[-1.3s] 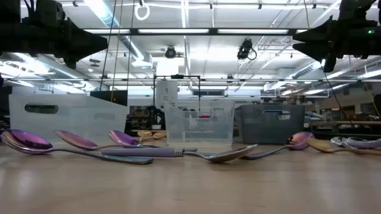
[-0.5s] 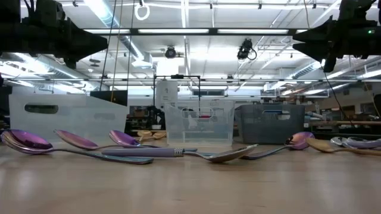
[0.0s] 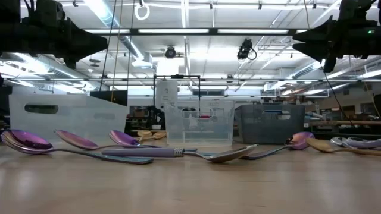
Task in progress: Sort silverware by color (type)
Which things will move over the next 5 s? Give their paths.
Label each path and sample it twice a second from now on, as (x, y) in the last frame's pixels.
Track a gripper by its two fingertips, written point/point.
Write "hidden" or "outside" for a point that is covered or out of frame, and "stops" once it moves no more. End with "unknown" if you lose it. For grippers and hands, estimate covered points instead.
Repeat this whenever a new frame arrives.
robot's left gripper: (108, 46)/(108, 42) (108, 46)/(108, 42) (108, 46)/(108, 42) (108, 47)/(108, 42) (108, 43)/(107, 36) (113, 45)/(112, 38) (122, 43)/(122, 37) (124, 44)/(124, 34) (123, 48)/(123, 38) (123, 51)/(124, 42) (124, 51)/(125, 43)
robot's right gripper: (292, 38)/(292, 47) (292, 38)/(292, 47) (292, 38)/(292, 47) (293, 35)/(293, 44) (300, 17)/(298, 28) (292, 23)/(292, 33) (268, 27)/(269, 36) (242, 31)/(244, 39) (228, 24)/(229, 33) (227, 43)/(225, 50) (289, 97)/(281, 100)

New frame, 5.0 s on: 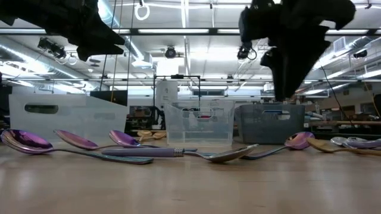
silver spoon with lavender handle: (375, 144) (375, 144) (375, 144) (375, 144) (375, 144) (375, 144) (375, 144) (375, 144) (375, 145) (374, 145) (356, 128)
robot's left gripper: (124, 51)/(125, 43) (129, 35)/(130, 28) (131, 23)/(132, 17) (133, 23)/(136, 18) stops
robot's right gripper: (289, 97)/(281, 100) (321, 98)/(313, 103) (344, 105)/(340, 109) (354, 115)/(351, 117) (371, 113)/(360, 116) outside/(364, 112) outside/(370, 133) outside/(373, 153) outside/(373, 155) outside/(372, 155) outside/(376, 151)

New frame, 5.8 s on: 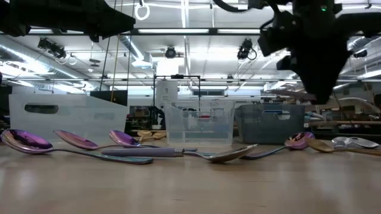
silver spoon with lavender handle: (327, 100) (298, 81) (275, 69) (260, 66) (254, 78) (257, 97) (264, 116) (268, 130) (269, 137) stops
robot's left gripper: (134, 26)/(136, 21) (134, 28)/(136, 22) (133, 29)/(136, 24) (135, 34)/(138, 28) (134, 39)/(137, 33) stops
robot's right gripper: (320, 103)/(315, 104) (288, 85)/(285, 86) (258, 62)/(258, 64) (250, 65)/(252, 66) (247, 78)/(249, 78) (250, 99)/(252, 100) (256, 118)/(259, 119) (258, 121)/(262, 123) (249, 109)/(254, 112) (247, 92)/(251, 94) (241, 73)/(244, 77)

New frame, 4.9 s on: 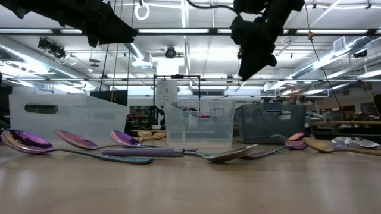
robot's right gripper: (240, 75)/(244, 79) (246, 70)/(249, 74) (269, 73)/(271, 77) (281, 72)/(281, 75) (301, 72)/(300, 75) (323, 77)/(323, 79) (376, 115)/(376, 114) outside outside outside outside

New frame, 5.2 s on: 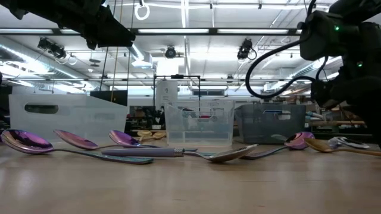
silver spoon with lavender handle: (370, 146) (368, 131) (366, 116) (361, 99) (345, 75) (322, 53) (299, 35) (284, 32) (267, 57) (262, 87) (262, 110)
robot's right gripper: outside outside (375, 121)/(377, 123) (360, 100)/(362, 103) (323, 73)/(324, 78) (296, 51)/(297, 56) (282, 33)/(282, 39) (273, 26)/(274, 30) (257, 55)/(259, 57) (251, 86)/(253, 87) (257, 111)/(258, 111)

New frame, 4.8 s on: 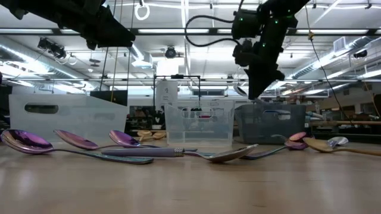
silver spoon with lavender handle: (261, 102) (264, 121) (265, 133) (265, 136) stops
iridescent purple spoon: (74, 151) (74, 151) (74, 151) (74, 151) (74, 151) (74, 151) (74, 151) (74, 151) (74, 151) (72, 151) (67, 146)
translucent white plastic bin: (68, 118) (68, 118) (68, 118) (68, 118) (68, 118) (68, 118) (68, 118) (68, 118) (68, 118) (73, 113) (100, 114)
robot's left gripper: (132, 44)/(135, 38) (132, 45)/(135, 40) (132, 45)/(135, 39) (133, 45)/(136, 37) (144, 56)/(149, 50) (146, 57)/(149, 50) (124, 55)/(124, 40) (87, 92)/(73, 82) (77, 134)/(57, 136) (62, 153)/(42, 157) (56, 154)/(48, 155)
robot's right gripper: (251, 99)/(253, 100) (259, 119)/(261, 120) (262, 126)/(264, 126) (258, 107)/(262, 109) (253, 68)/(257, 69) (239, 58)/(241, 62) (233, 64)/(237, 67) (231, 63)/(234, 65) (231, 64)/(234, 67) stops

